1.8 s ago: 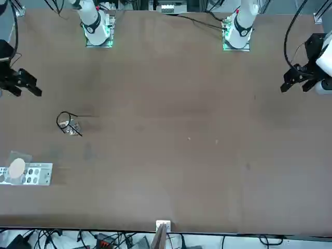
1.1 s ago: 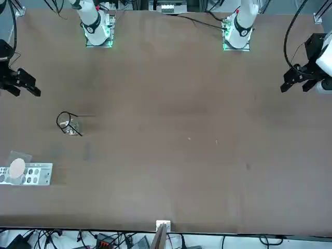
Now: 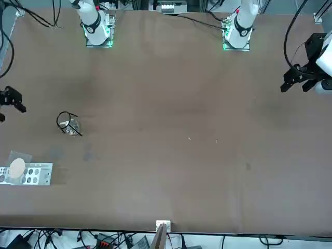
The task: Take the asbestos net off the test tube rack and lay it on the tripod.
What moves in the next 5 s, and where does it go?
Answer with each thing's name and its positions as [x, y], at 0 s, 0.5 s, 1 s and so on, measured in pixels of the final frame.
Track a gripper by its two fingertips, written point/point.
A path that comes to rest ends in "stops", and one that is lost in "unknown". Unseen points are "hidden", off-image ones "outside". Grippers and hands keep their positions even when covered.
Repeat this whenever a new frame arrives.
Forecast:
asbestos net with white disc: [17, 168] [17, 168] [17, 168] [17, 168] [17, 168] [17, 168] [17, 168] [17, 168] [16, 170] [15, 172] [6, 164]
left gripper: [25, 111]/[3, 120] [16, 122]/[0, 131] [13, 129]/[0, 140] [16, 137]/[1, 150] [23, 143]/[9, 157] [25, 147]/[12, 160] [24, 151]/[13, 162] [23, 153]/[15, 162] [20, 156]/[16, 162] [14, 158]/[10, 163] outside

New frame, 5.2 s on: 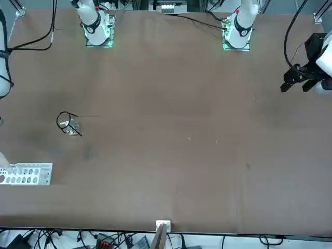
asbestos net with white disc: [2, 160] [4, 155] [22, 143] [41, 135] [51, 129] [53, 122] [57, 121] [58, 121] [60, 120] stops
left gripper: outside [1, 143]/[0, 145] [20, 132]/[18, 134] [41, 126]/[40, 129] [55, 121]/[55, 123] [60, 116]/[59, 118] [63, 115]/[62, 117] [65, 115]/[64, 117] [66, 114]/[65, 116] stops

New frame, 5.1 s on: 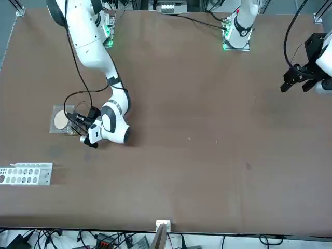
left gripper: [68, 114]/[67, 116] [68, 114]/[68, 116] [69, 114]/[68, 116] [68, 113]/[69, 116] [67, 112]/[69, 117] [66, 110]/[68, 116] [65, 109]/[68, 114] [64, 109]/[65, 114] [53, 107]/[52, 110] [36, 105]/[35, 108] [33, 102]/[24, 104]

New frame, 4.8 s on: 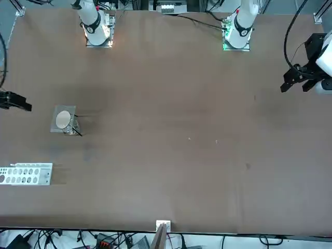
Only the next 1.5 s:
left gripper: [31, 106]/[30, 110] [35, 97]/[18, 98] [37, 88]/[16, 87] [42, 81]/[21, 81]

